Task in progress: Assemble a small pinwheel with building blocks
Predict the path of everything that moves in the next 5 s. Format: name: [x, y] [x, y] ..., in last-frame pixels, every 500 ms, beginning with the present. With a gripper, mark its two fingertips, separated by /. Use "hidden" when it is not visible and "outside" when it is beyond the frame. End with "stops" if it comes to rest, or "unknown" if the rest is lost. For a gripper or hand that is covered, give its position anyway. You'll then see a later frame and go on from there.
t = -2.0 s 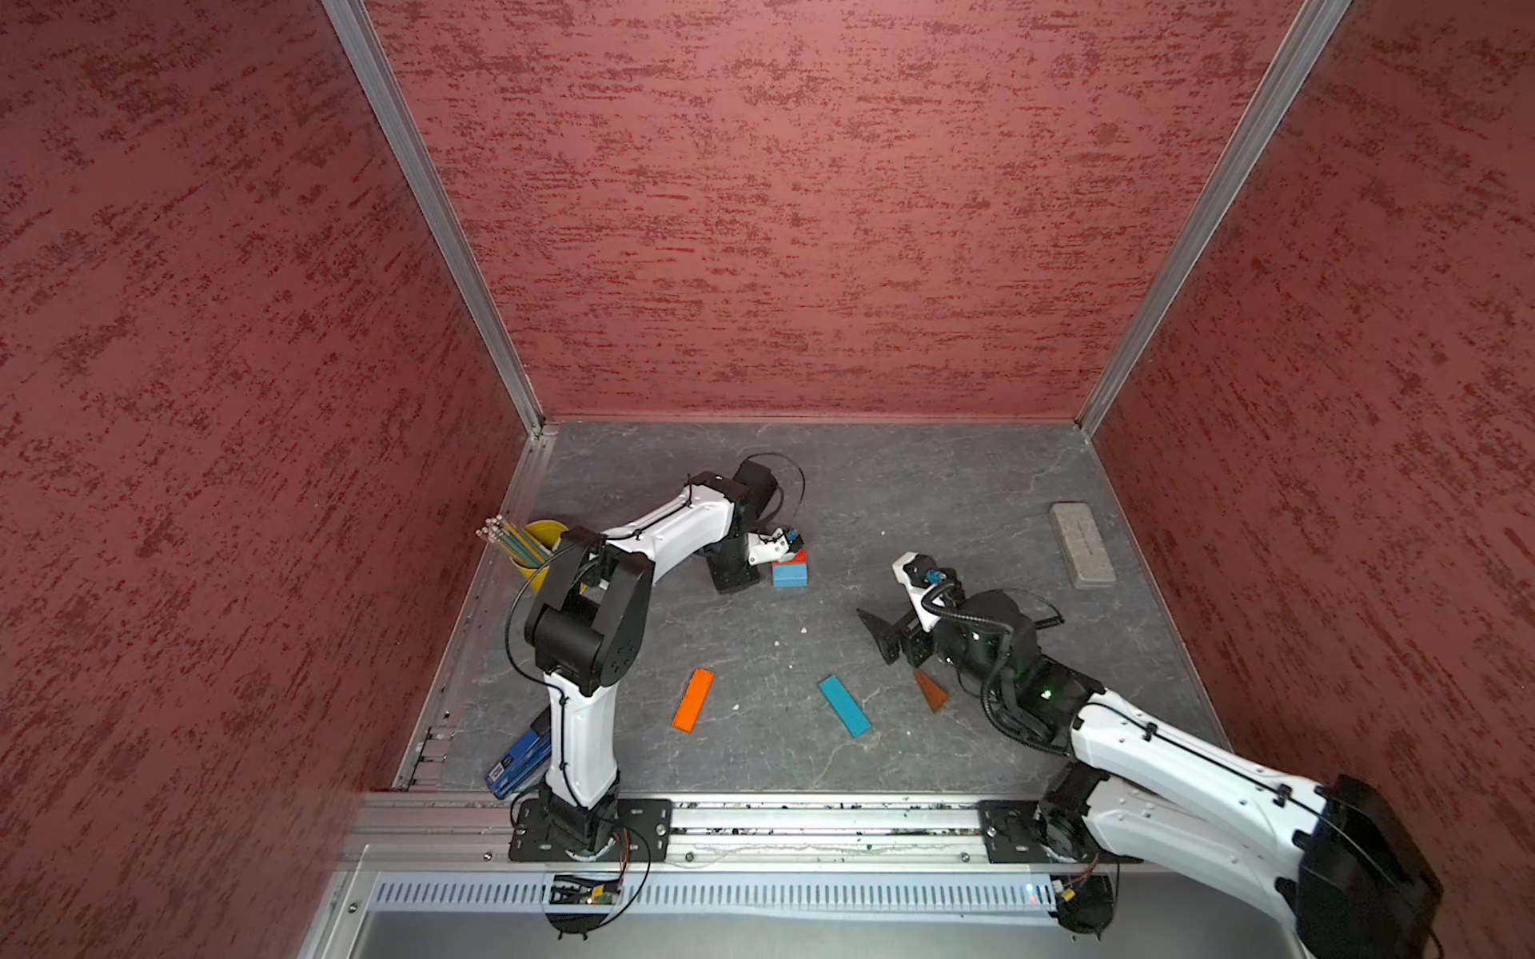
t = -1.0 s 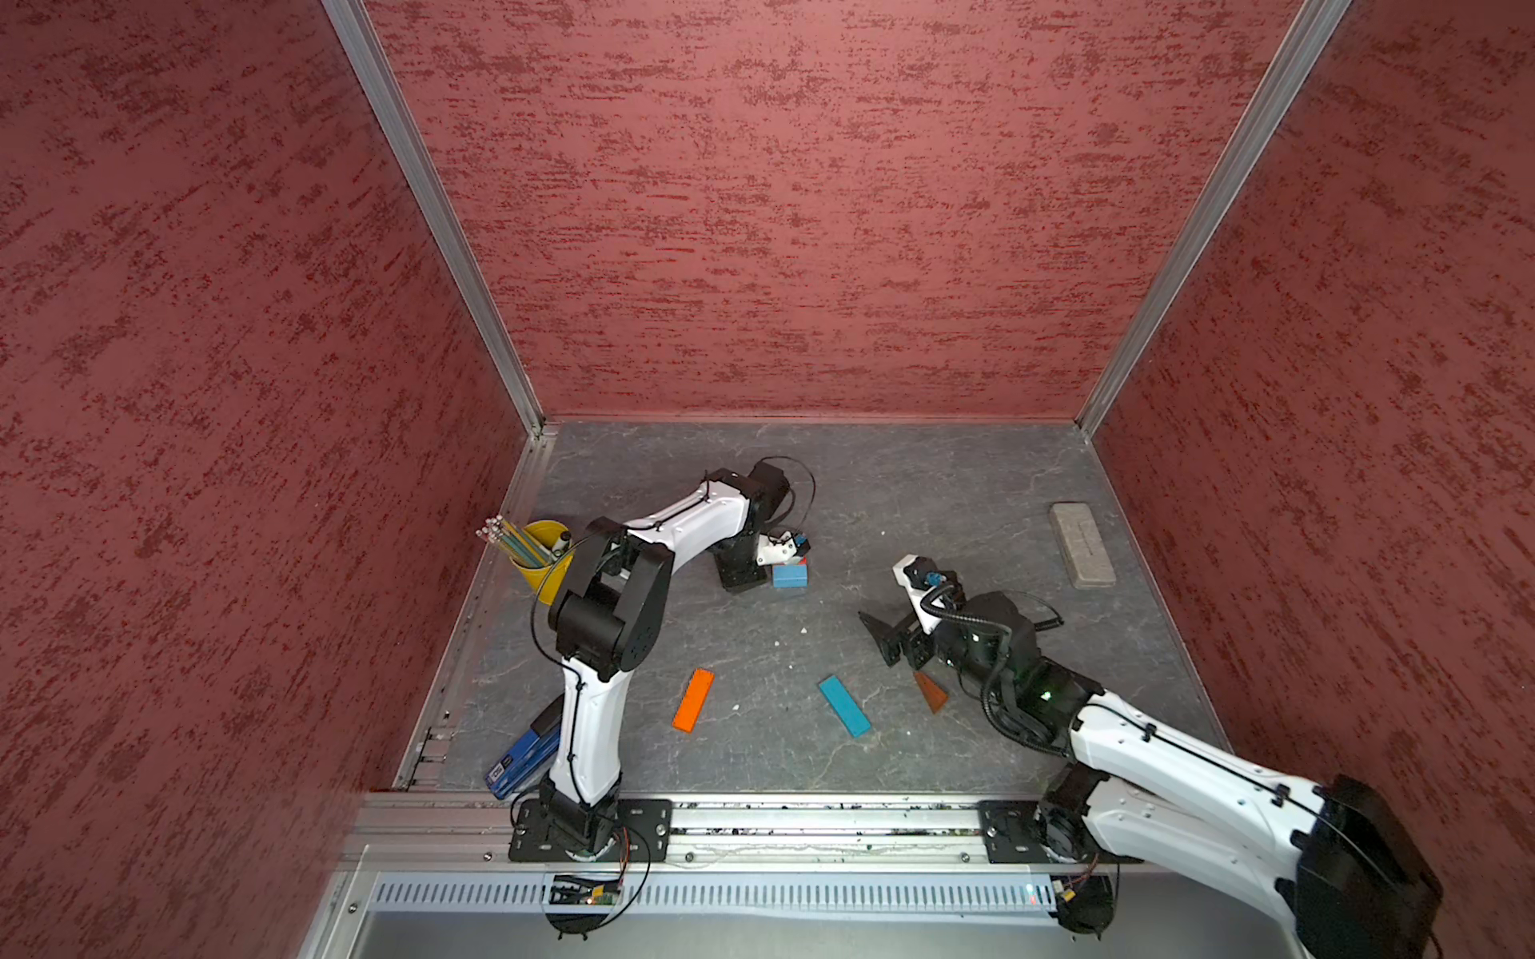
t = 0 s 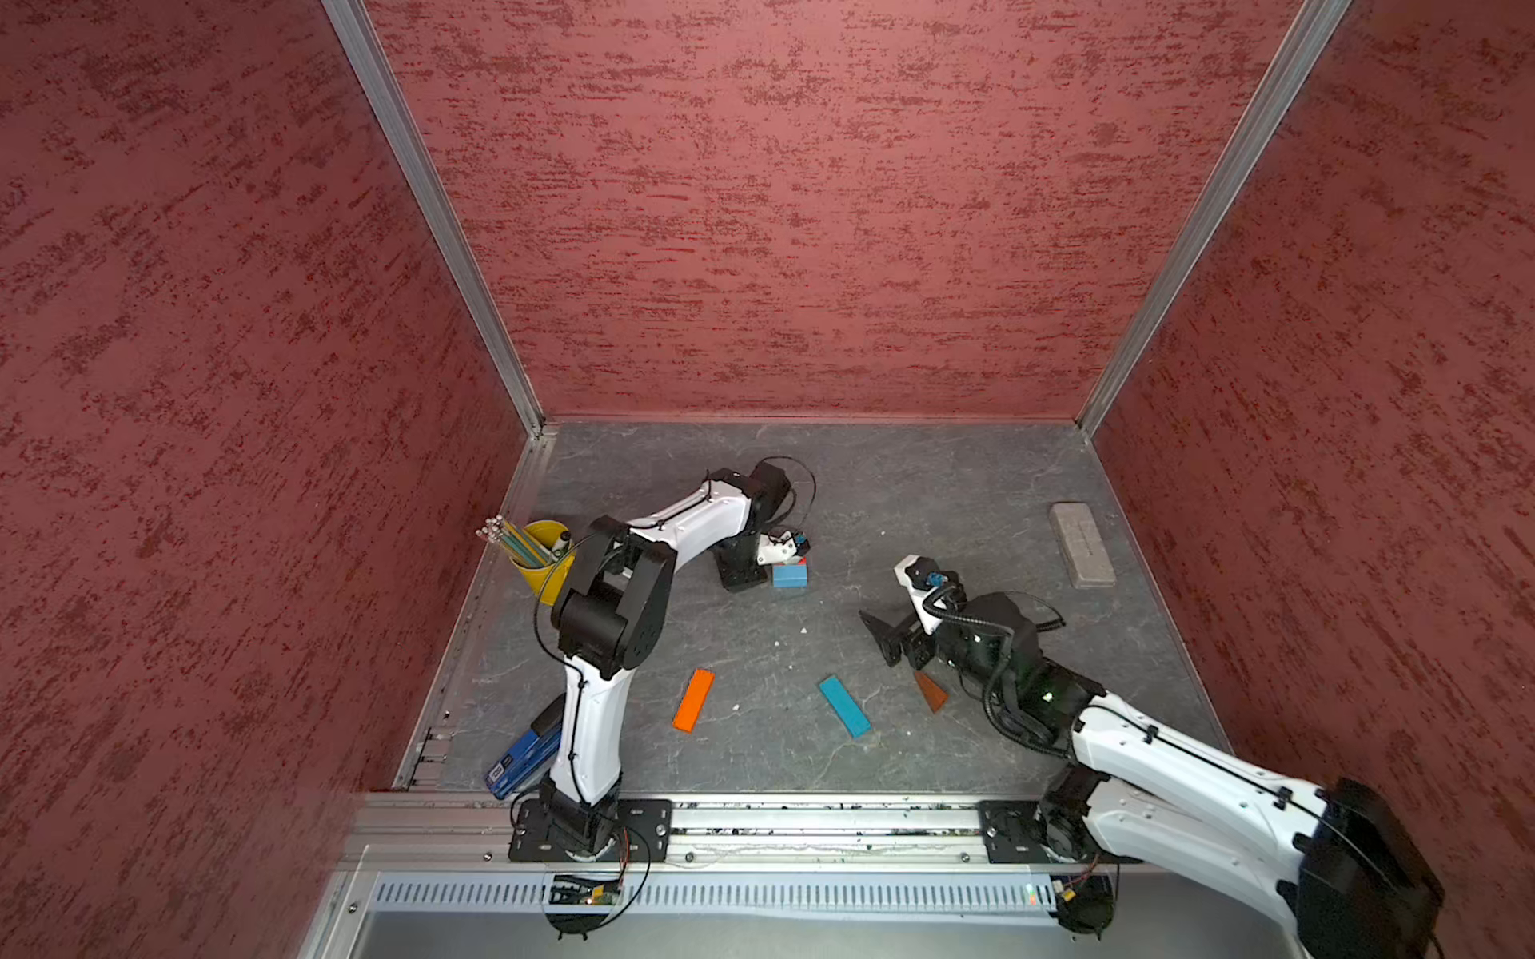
robot's left gripper: [734, 575]/[738, 588] [735, 573]/[739, 587] [740, 570]/[744, 582] [740, 569]/[744, 583] [739, 568]/[744, 584] [745, 540]/[753, 561] [759, 572]/[781, 639] stops
robot's right gripper: [862, 613]/[909, 574] [862, 613]/[909, 574] [862, 613]/[909, 574] [862, 613]/[909, 575] [862, 613]/[909, 575] [880, 595]/[932, 565] [924, 569]/[972, 535] [943, 615]/[971, 584] [940, 644]/[960, 616] [942, 654]/[957, 632] [945, 660]/[958, 641]

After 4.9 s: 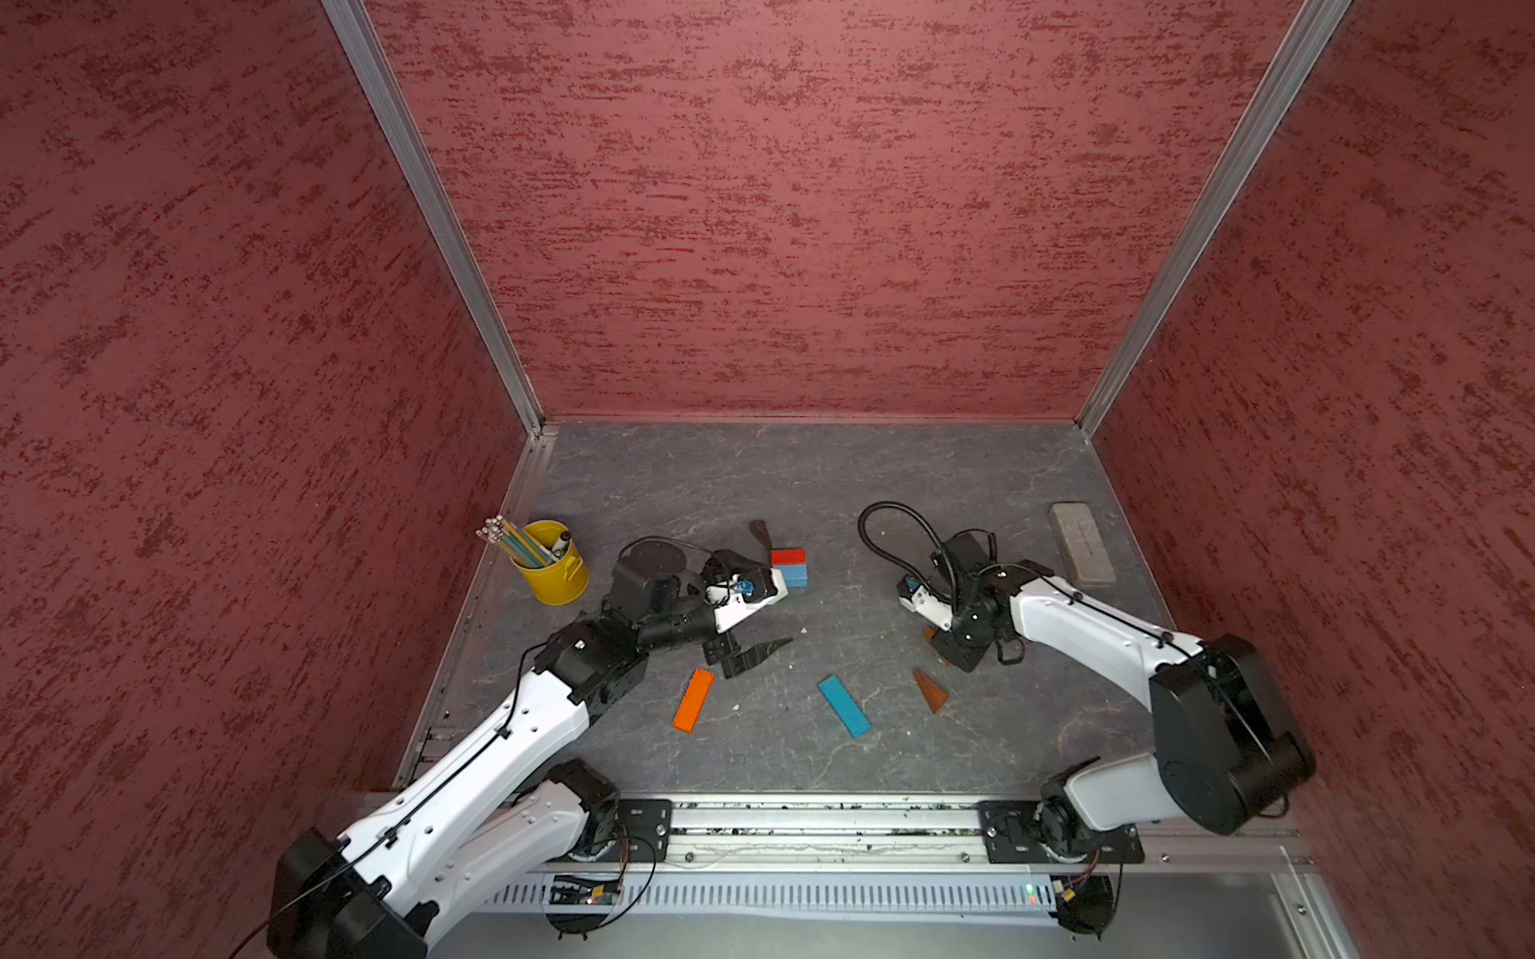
orange-brown wedge block: [940, 645] [937, 642] [929, 626] [919, 604] hidden hidden [820, 530] stops
robot's left gripper: [767, 569]/[789, 639] [767, 569]/[789, 639] [766, 567]/[789, 637] [706, 536]/[749, 583] [680, 544]/[731, 576] [673, 553]/[724, 587] stops
robot's right gripper: [944, 657]/[957, 637] [947, 658]/[957, 643] [943, 648]/[950, 635] [898, 572]/[902, 559] [853, 517]/[853, 504] [837, 525]/[836, 512] [832, 530]/[830, 518] [833, 532]/[830, 516] [833, 537]/[830, 516] [832, 528]/[830, 507] [832, 518]/[830, 495]

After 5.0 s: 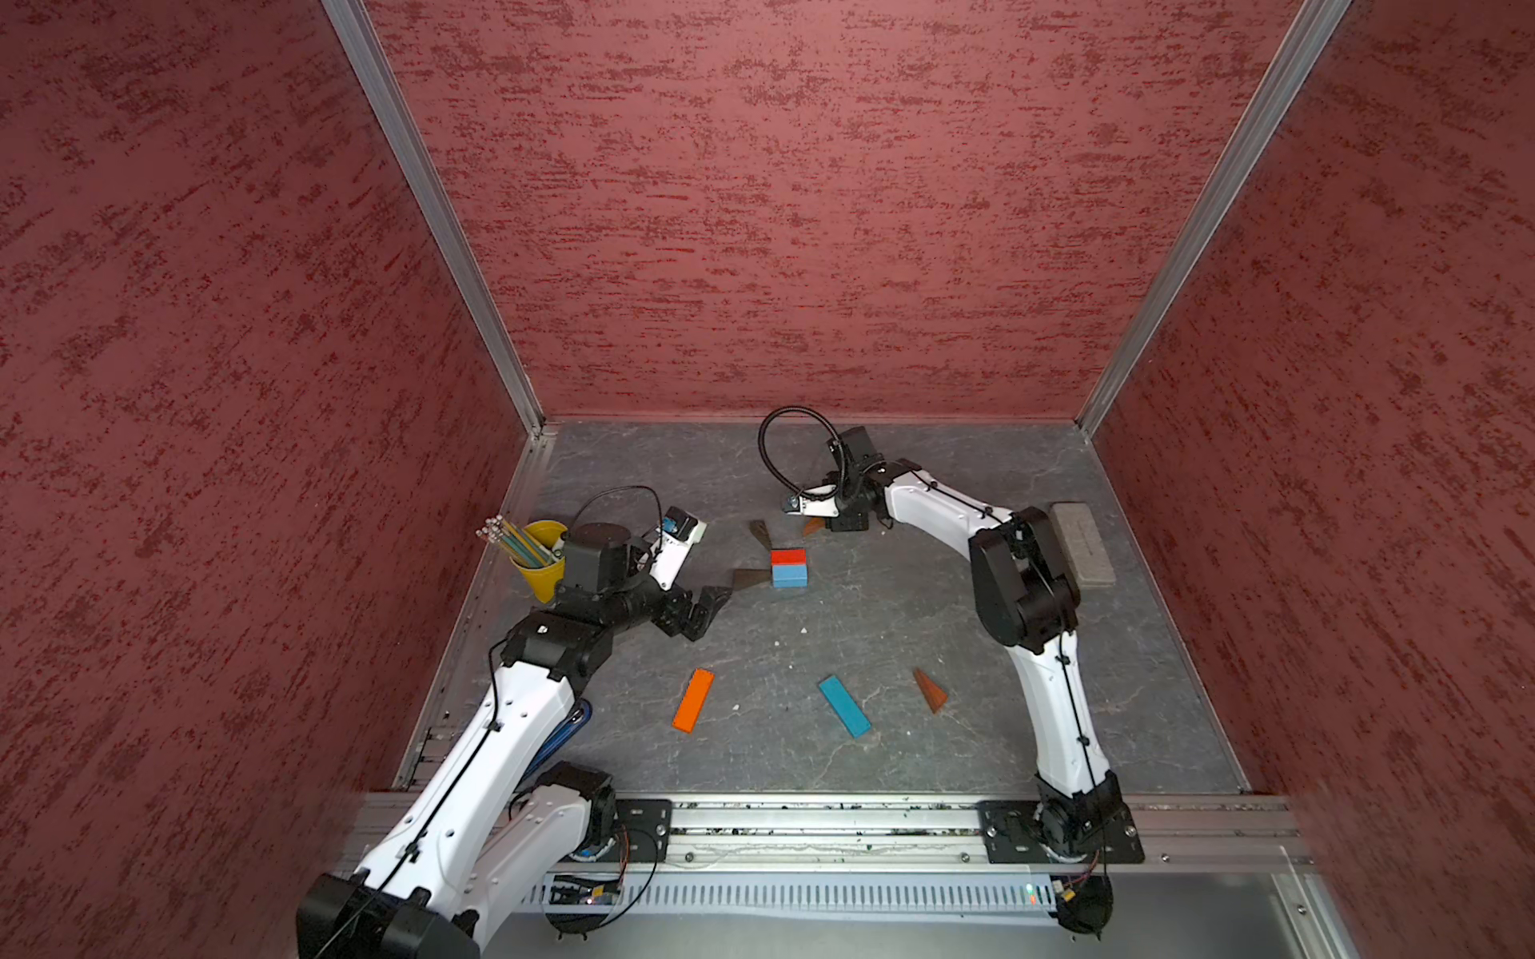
robot's right gripper: [832, 518]/[830, 495] [839, 498]/[841, 475] [840, 492]/[844, 477] [838, 500]/[843, 485] [829, 496]/[834, 482] [826, 501]/[831, 487] [822, 504]/[825, 490] [814, 508]/[818, 494] [810, 511]/[813, 496] [806, 516]/[809, 497] [798, 515]/[802, 495]

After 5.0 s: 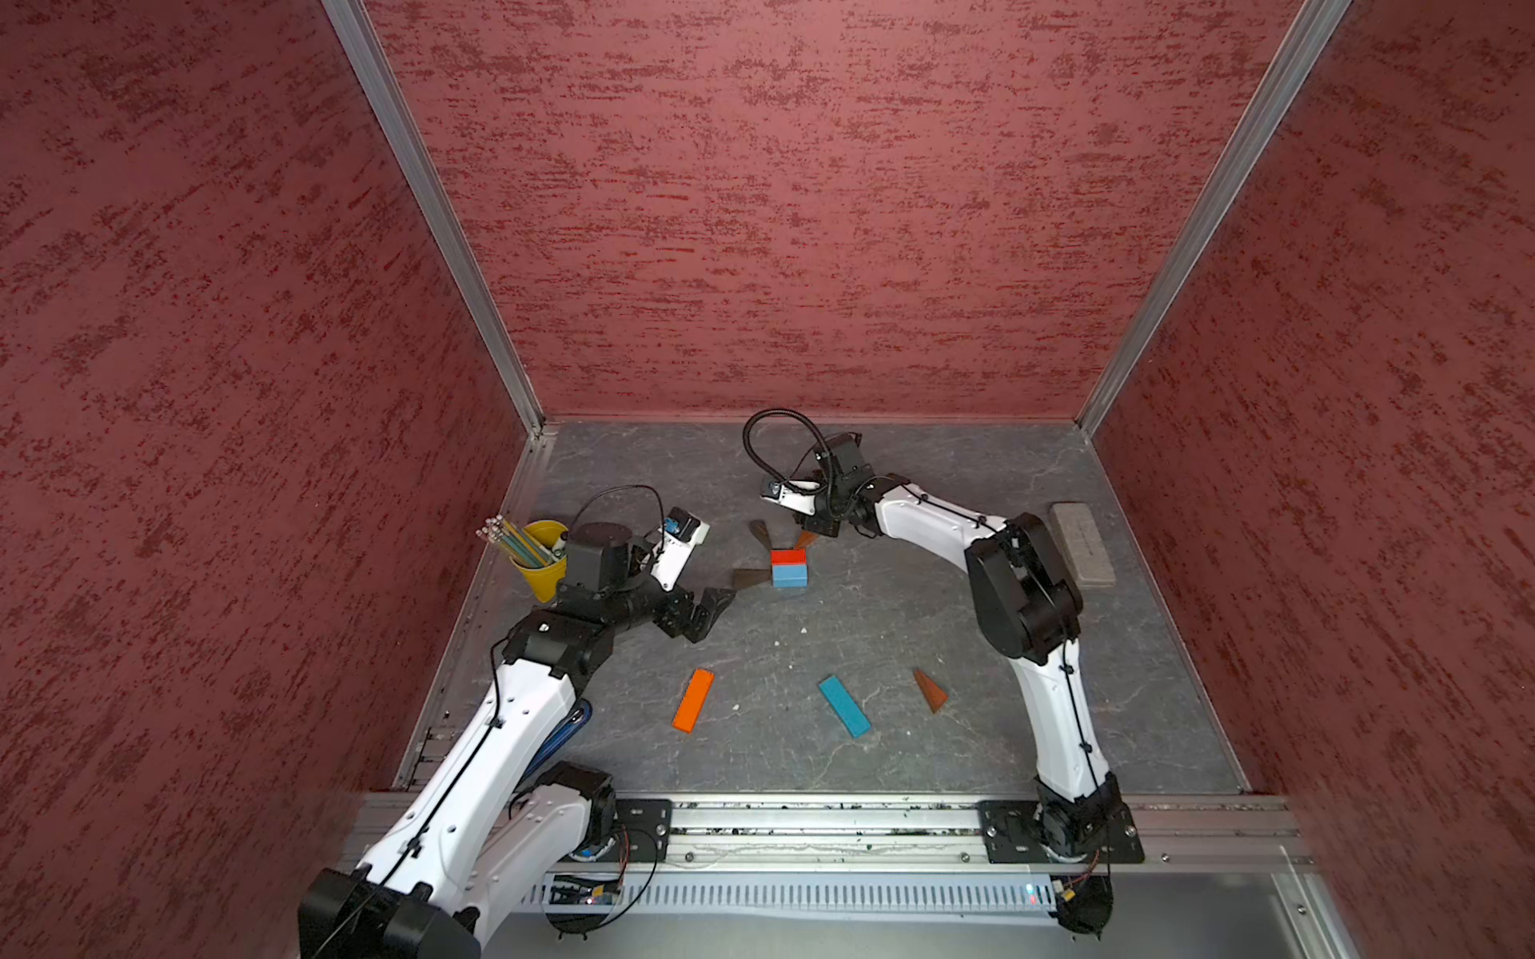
robot's left gripper: [685, 558]/[733, 594] [686, 558]/[733, 594] [686, 558]/[733, 594] [686, 558]/[733, 594] [686, 558]/[733, 594] [696, 561]/[740, 599] [744, 588]/[773, 648] [758, 607]/[778, 676] stops
robot's right gripper: [798, 514]/[802, 494] [797, 528]/[801, 508] [797, 529]/[801, 509] [800, 526]/[804, 505] [805, 519]/[810, 497] [842, 518]/[854, 492] [918, 584]/[934, 560] [935, 668]/[946, 638] [937, 704]/[944, 667] [938, 719]/[944, 678] [936, 717]/[941, 684]

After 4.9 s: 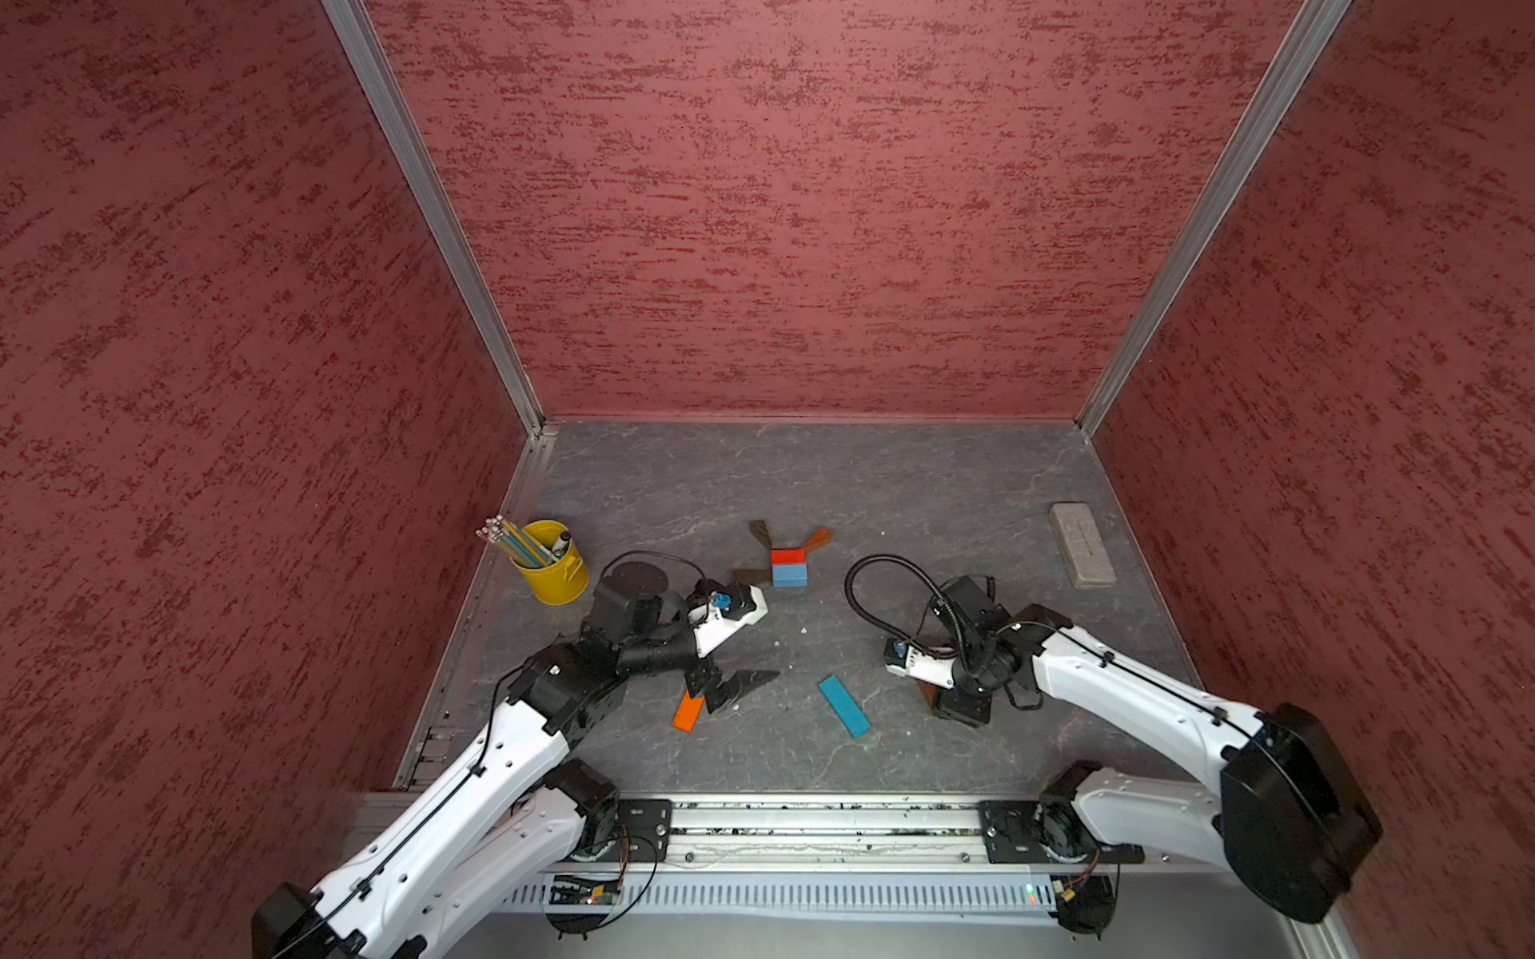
orange-brown wedge block: [931, 690] [929, 689] [922, 682] hidden hidden hidden [834, 578] stops
robot's left gripper: [754, 605]/[776, 673] [754, 605]/[776, 673] [754, 605]/[776, 673] [751, 603]/[775, 670] [704, 575]/[744, 625] [693, 570]/[737, 616] stops
robot's right gripper: [936, 717]/[941, 681] [935, 713]/[939, 687] [934, 700]/[937, 683] [915, 674]/[917, 657] [869, 604]/[870, 589] [857, 588]/[855, 573] stops

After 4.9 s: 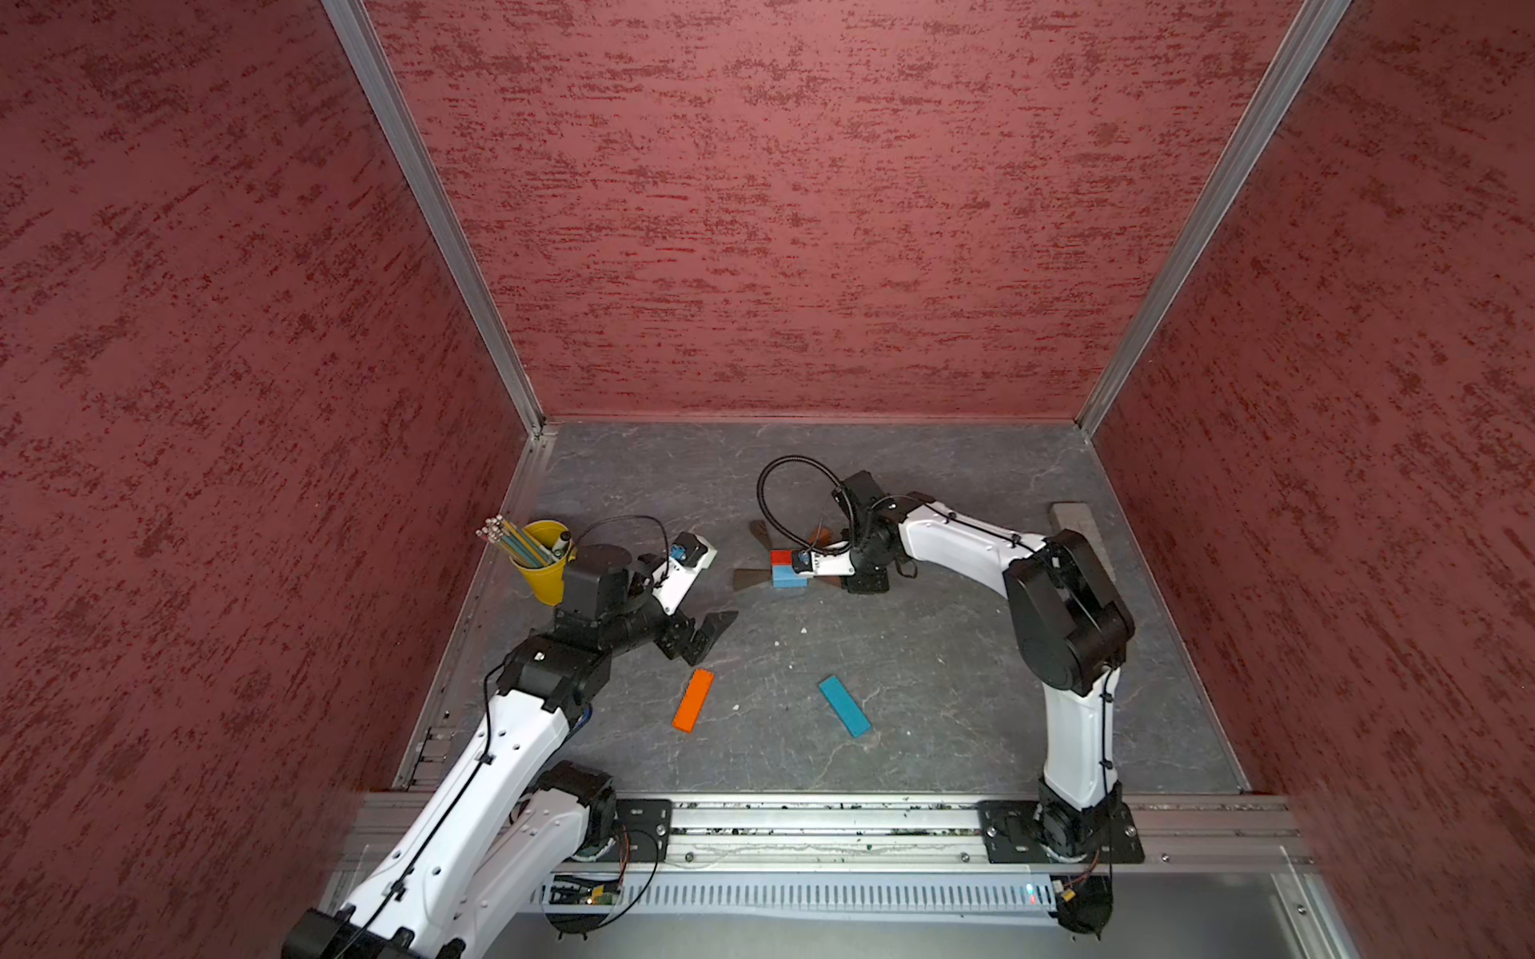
long teal block: [844, 705] [844, 705] [844, 705] [844, 705] [844, 705] [844, 705] [844, 705] [841, 705] hidden hidden [794, 631]
robot's left gripper: [690, 569]/[734, 614] [690, 569]/[734, 614] [690, 569]/[734, 614] [690, 569]/[734, 614] [691, 569]/[735, 614] [693, 553]/[738, 604] [678, 557]/[730, 585] [660, 607]/[714, 603] [651, 608]/[707, 601] [590, 576]/[646, 550] [613, 578]/[654, 549]
robot's right gripper: [848, 586]/[845, 570] [848, 591]/[845, 573] [844, 589]/[842, 572] [844, 592]/[841, 568] [849, 594]/[846, 567] [867, 596]/[881, 560] [837, 655]/[859, 629] [830, 712]/[855, 690] [825, 706]/[841, 694] [782, 636]/[800, 631] [783, 628]/[801, 626]

